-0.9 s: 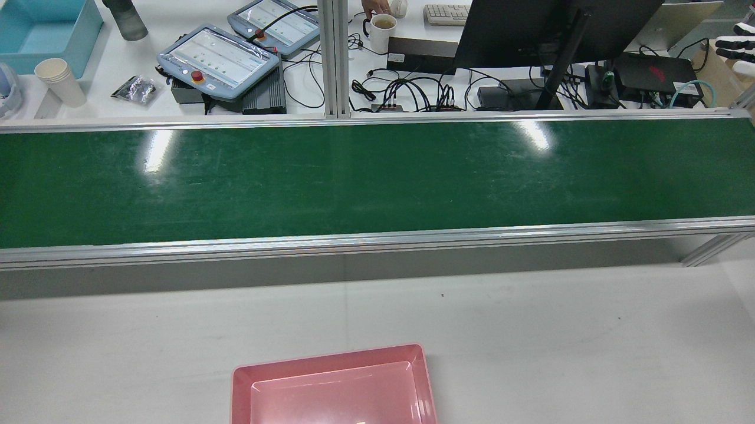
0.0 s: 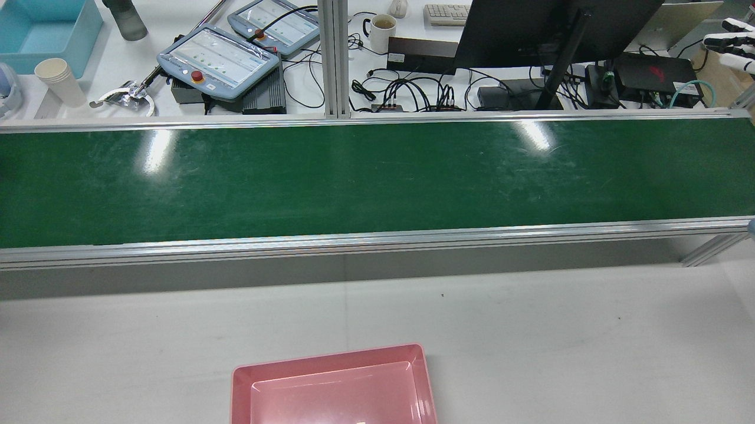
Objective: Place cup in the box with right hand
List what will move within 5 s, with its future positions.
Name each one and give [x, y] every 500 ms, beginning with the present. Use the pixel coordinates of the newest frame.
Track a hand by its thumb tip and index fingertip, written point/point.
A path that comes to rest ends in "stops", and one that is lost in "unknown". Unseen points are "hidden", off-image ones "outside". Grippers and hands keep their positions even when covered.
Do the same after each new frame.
blue plastic cup: hidden [5, 158] [54, 155] [102, 153] [151, 151] [204, 149] [252, 148] [300, 147] [350, 146] [399, 145] [449, 143]
robot hand: [721, 59]/[704, 41] [707, 58]/[692, 45] [727, 36]/[683, 31] [713, 36]/[670, 20] [646, 65]/[644, 15] [632, 74]/[623, 26] [640, 93]/[630, 48] [618, 113]/[612, 67] [602, 120]/[606, 72] [573, 141]/[578, 89] [563, 150]/[566, 95]

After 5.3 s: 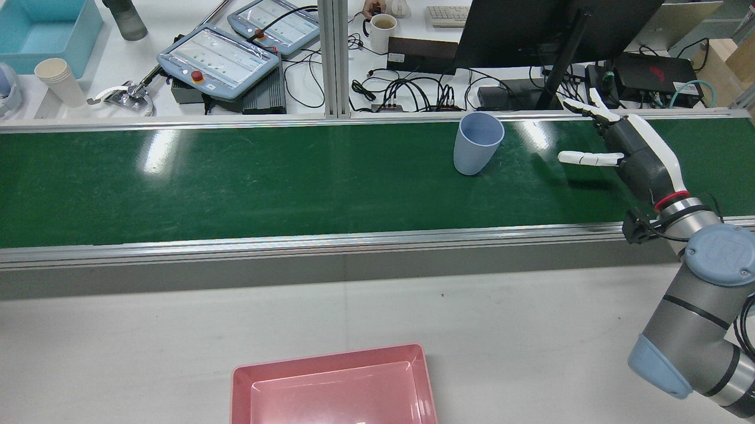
blue plastic cup: [478, 143] [521, 141] [547, 132] [573, 123] [594, 107] [531, 135] [462, 209] [412, 321] [375, 386] [367, 398] [365, 390]
robot hand: [558, 155]/[558, 99] [556, 156]/[559, 103] [560, 145]/[559, 100] [563, 133]/[559, 97] [567, 117]/[559, 86] [506, 163]/[490, 122] [442, 251]/[418, 200] [404, 362]/[372, 305] [381, 420]/[331, 350] [386, 423]/[310, 341] [414, 346]/[355, 250]

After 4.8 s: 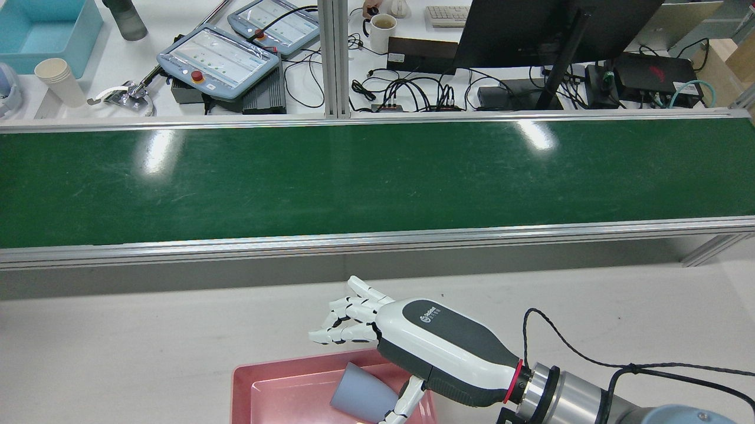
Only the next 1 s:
robot hand: [380, 423]/[309, 336] [484, 207]/[448, 99] [674, 62]/[683, 4]

